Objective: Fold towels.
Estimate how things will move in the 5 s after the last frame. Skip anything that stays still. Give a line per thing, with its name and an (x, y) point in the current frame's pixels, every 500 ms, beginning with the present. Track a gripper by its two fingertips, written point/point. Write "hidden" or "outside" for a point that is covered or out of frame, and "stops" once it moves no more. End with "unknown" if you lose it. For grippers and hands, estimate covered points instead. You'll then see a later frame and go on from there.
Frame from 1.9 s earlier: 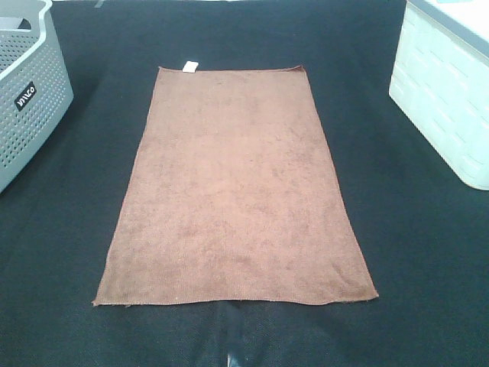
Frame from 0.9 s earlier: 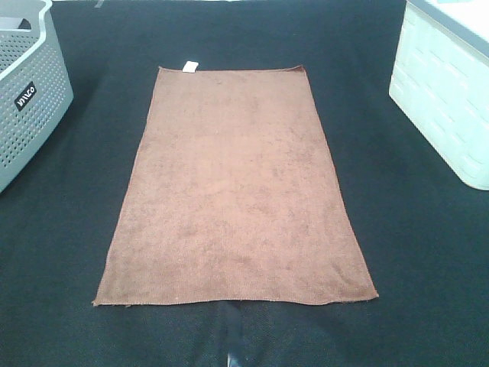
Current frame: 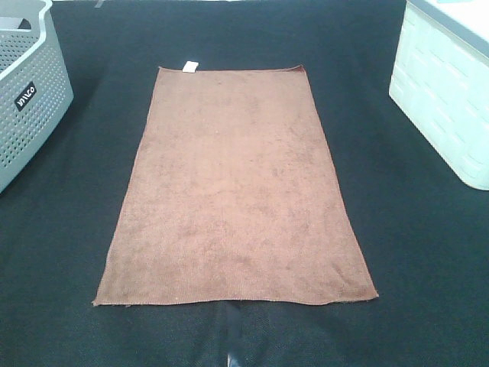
left gripper: outside outside outside outside outside outside (73, 221)/(21, 248) (99, 246)/(50, 275) (127, 257)/(86, 282) (146, 266)/(131, 277) (142, 267)/(138, 275)
right gripper: outside outside outside outside outside outside (413, 240)/(468, 253) (368, 250)/(420, 268) (335, 253)/(379, 271) (329, 260)/(345, 268) (338, 261)/(342, 267)

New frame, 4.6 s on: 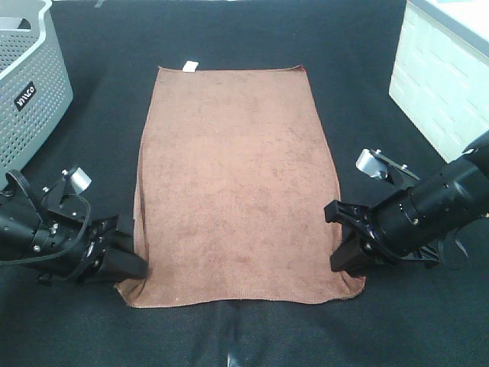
brown towel: (236, 193) (237, 195) (232, 211) (233, 244) (233, 206) (231, 176) (233, 153) (235, 135) (235, 139) stops
left gripper: (147, 268)/(142, 275) (139, 268)/(135, 276) (110, 288)/(105, 297) (80, 347)/(76, 358) (91, 267)/(87, 275) (115, 164)/(111, 171) (136, 116)/(133, 122) (154, 78)/(150, 83) (164, 81)/(153, 87) (174, 84)/(156, 91) (160, 89)/(124, 95)
right gripper: (332, 264)/(338, 268) (339, 262)/(344, 268) (351, 275)/(356, 282) (378, 343)/(382, 352) (357, 245)/(362, 252) (327, 152)/(332, 158) (319, 108)/(324, 113) (312, 74)/(318, 78) (303, 80)/(321, 85) (294, 85)/(324, 92) (296, 88)/(330, 96)

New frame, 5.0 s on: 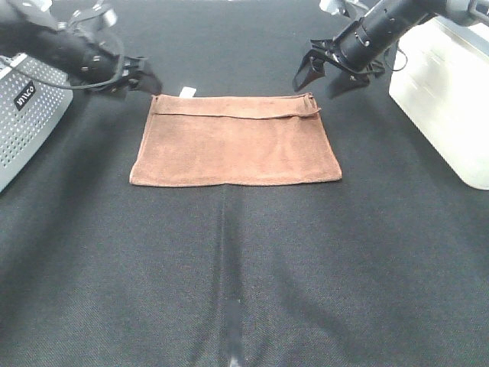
brown towel: (235, 142) (235, 142) (235, 142) (235, 142) (235, 142) (235, 142) (234, 150) (229, 169) (227, 157) (224, 140) (224, 138)
left gripper: (160, 89)/(124, 95) (153, 110)/(118, 129) (155, 126)/(118, 145) (159, 143)/(120, 161) (169, 154)/(132, 167) (162, 163)/(141, 169) (147, 180)/(143, 181) (127, 199)/(123, 201) (128, 160)/(123, 163) (131, 124)/(127, 126) (139, 117)/(128, 120)
right gripper: (296, 88)/(330, 96) (306, 98)/(344, 110) (313, 127)/(353, 138) (317, 148)/(358, 157) (314, 156)/(348, 164) (316, 161)/(334, 164) (325, 173)/(330, 174) (335, 195)/(340, 196) (332, 159)/(337, 160) (321, 127)/(325, 128) (310, 127)/(326, 131)

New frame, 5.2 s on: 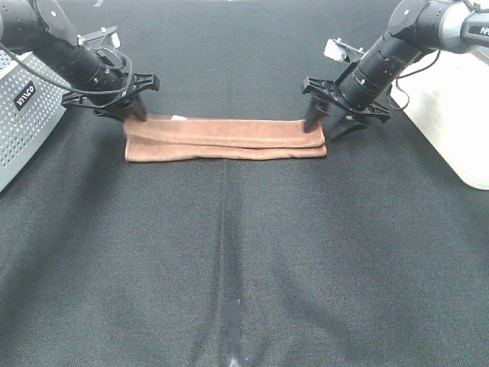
brown towel: (225, 139) (225, 140) (225, 140) (225, 141) (189, 135) (207, 134) (225, 133) (239, 133) stops
left gripper: (145, 118)/(129, 120) (155, 121)/(113, 127) (166, 135)/(127, 144) (154, 139)/(149, 141) (115, 111)/(109, 114) (172, 103)/(155, 113) (230, 96)/(201, 112) (268, 86)/(230, 108) (227, 68)/(189, 91) (186, 50)/(148, 74) (167, 44)/(129, 69)
right gripper: (306, 130)/(332, 138) (305, 124)/(344, 133) (305, 123)/(345, 133) (305, 124)/(345, 134) (306, 121)/(347, 131) (310, 106)/(352, 116) (315, 90)/(358, 101) (310, 79)/(353, 92) (270, 87)/(309, 104) (230, 94)/(264, 117) (227, 104)/(260, 125)

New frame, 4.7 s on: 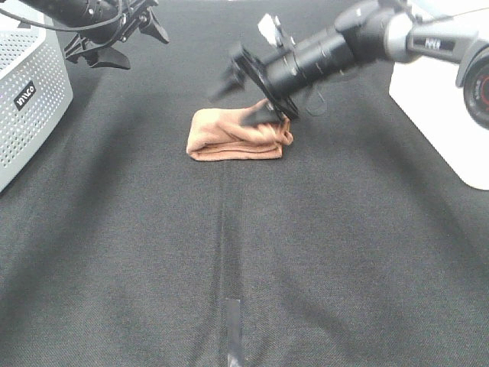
left gripper: (167, 41)/(129, 67) (167, 46)/(128, 70) (167, 57)/(128, 79) (140, 54)/(93, 64) outside outside outside outside outside outside outside
right gripper: (212, 97)/(243, 122) (241, 110)/(275, 128) (270, 123)/(307, 136) (285, 110)/(327, 120) (317, 35)/(367, 45) outside outside outside outside outside outside

